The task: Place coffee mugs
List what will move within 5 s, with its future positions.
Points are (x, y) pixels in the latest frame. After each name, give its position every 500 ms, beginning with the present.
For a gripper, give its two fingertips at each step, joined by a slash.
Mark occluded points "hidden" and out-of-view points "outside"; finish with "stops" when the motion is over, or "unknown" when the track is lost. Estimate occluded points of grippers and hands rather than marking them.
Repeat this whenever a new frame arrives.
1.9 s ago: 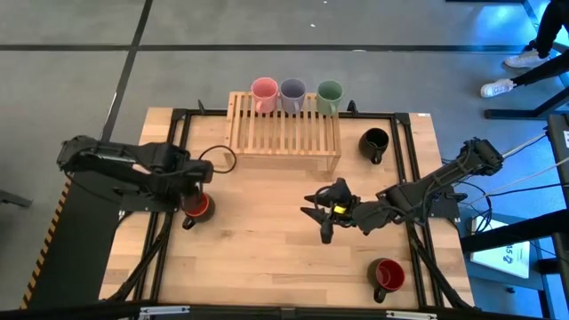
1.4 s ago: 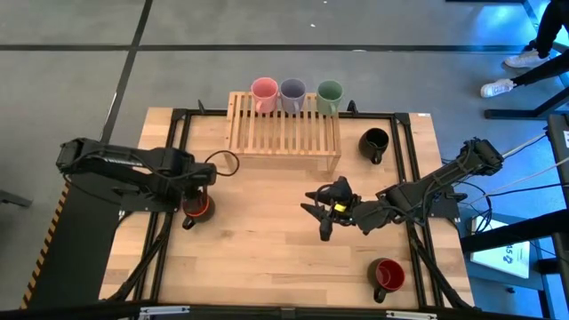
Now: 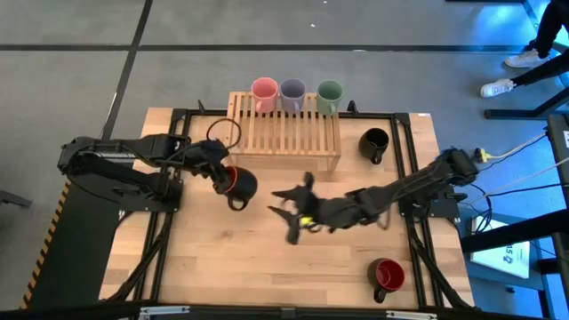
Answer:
black mug with orange interior: (240, 185) (248, 167) (252, 161) (253, 161) (253, 159) (252, 158) (262, 156) (290, 148) (325, 138) (329, 135) (332, 129)
robot's left gripper: (230, 173)/(230, 173) (237, 157)/(237, 157) (240, 151)/(240, 151) (242, 151)/(242, 151) (243, 152)/(243, 152) (241, 151)/(244, 152) (232, 140)/(235, 142) (215, 137)/(216, 140) stops
robot's right gripper: (268, 205)/(272, 193) (252, 194)/(258, 184) (250, 191)/(256, 182) (249, 187)/(255, 179) (252, 173)/(256, 168) (251, 173)/(252, 171) (258, 172)/(261, 169) (296, 160)/(299, 158) (325, 151)/(328, 150) (329, 147)/(332, 146) (330, 139)/(333, 138)

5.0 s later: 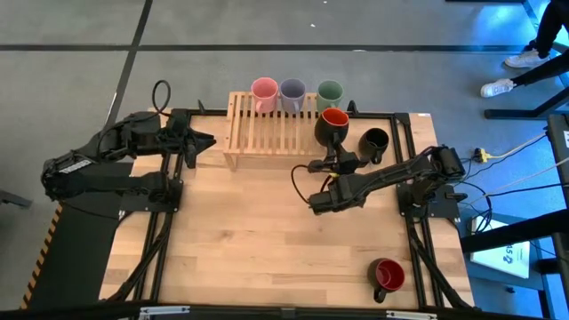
robot's right gripper: (330, 139)/(333, 138) (323, 143)/(326, 143) (320, 145)/(324, 145) (316, 148)/(325, 146) (314, 147)/(327, 145) (315, 140)/(330, 137) (271, 183)/(278, 169) (274, 173)/(274, 153) (344, 120)/(353, 110) (371, 143)/(383, 139) (379, 161)/(391, 160)

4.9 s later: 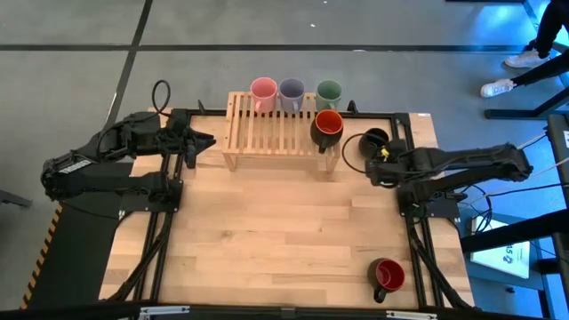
all-black mug: (373, 145) (373, 145) (373, 145) (373, 145) (372, 150) (367, 164) (349, 209) (320, 211) (290, 188) (280, 158) (283, 131)
robot's right gripper: (377, 161)/(390, 159) (377, 158)/(389, 157) (373, 157)/(384, 156) (377, 155)/(379, 154) (378, 152)/(380, 152) (377, 175)/(379, 174) (361, 218)/(363, 217) (331, 221)/(333, 220) (297, 200)/(300, 198) (287, 165)/(290, 164) (290, 144)/(293, 143)

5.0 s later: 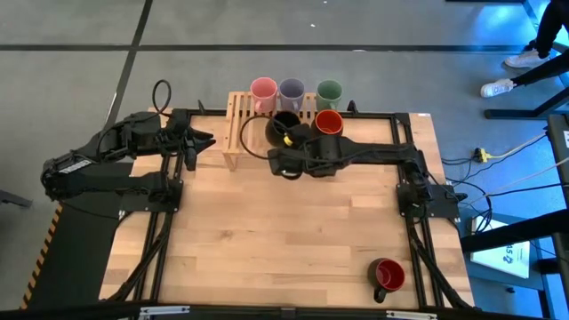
black mug with dark red interior: (386, 277) (386, 277) (386, 277) (386, 277) (386, 277) (386, 277) (386, 277) (386, 277) (386, 277) (379, 274) (342, 255)
robot's left gripper: (214, 137)/(216, 141) (214, 137)/(216, 141) (214, 137)/(216, 141) (214, 137)/(216, 141) (214, 137)/(216, 141) (216, 148)/(217, 153) (216, 163)/(216, 167) (216, 173)/(216, 177) (215, 179)/(215, 183) stops
robot's right gripper: (290, 144)/(293, 143) (293, 143)/(296, 142) (297, 140)/(299, 139) (294, 136)/(301, 135) (289, 135)/(303, 133) (284, 205)/(298, 198) (330, 273)/(344, 267) (370, 290)/(385, 283) (370, 282)/(383, 276) (373, 279)/(376, 277) (329, 260)/(330, 260)

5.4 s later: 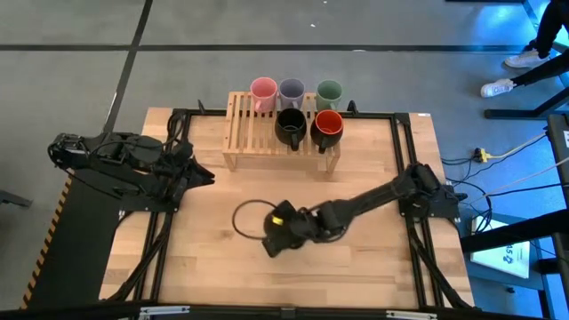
black mug with dark red interior: (285, 226) (278, 224) (275, 223) (275, 223) (275, 223) (275, 223) (275, 223) (273, 223) (266, 227) (258, 193) (254, 153)
robot's left gripper: (215, 178)/(215, 182) (221, 176)/(222, 180) (228, 180)/(229, 185) (228, 180)/(229, 185) (230, 182)/(231, 186) (248, 198)/(251, 205) (264, 207)/(268, 214) (263, 208)/(267, 215) (264, 213)/(264, 213) (251, 182)/(251, 182) (243, 129)/(243, 129)
robot's right gripper: (273, 234)/(273, 234) (274, 230)/(274, 230) (276, 227)/(276, 227) (271, 232)/(272, 230) (267, 227)/(272, 222) (298, 235)/(303, 228) (319, 249)/(324, 243) stops

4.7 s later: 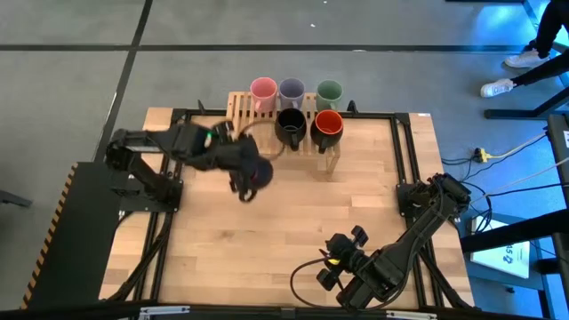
black mug with dark red interior: (255, 175) (252, 139) (254, 135) (256, 131) stops
robot's left gripper: (248, 157)/(248, 157) (246, 120)/(246, 120) (247, 118)/(247, 118) (250, 117)/(251, 118) (248, 111)/(251, 117) (246, 109)/(249, 115) (243, 131)/(244, 138) (226, 165)/(226, 168) (224, 173)/(224, 174) (224, 171)/(224, 172) (234, 178)/(234, 178)
robot's right gripper: (320, 249)/(325, 243) (319, 249)/(325, 243) (317, 248)/(323, 243) (317, 248)/(323, 243) (317, 248)/(322, 243) (317, 249)/(323, 243) (305, 233)/(309, 227) (272, 216)/(273, 215) (277, 192)/(277, 192) (337, 171)/(337, 171) (362, 173)/(362, 173)

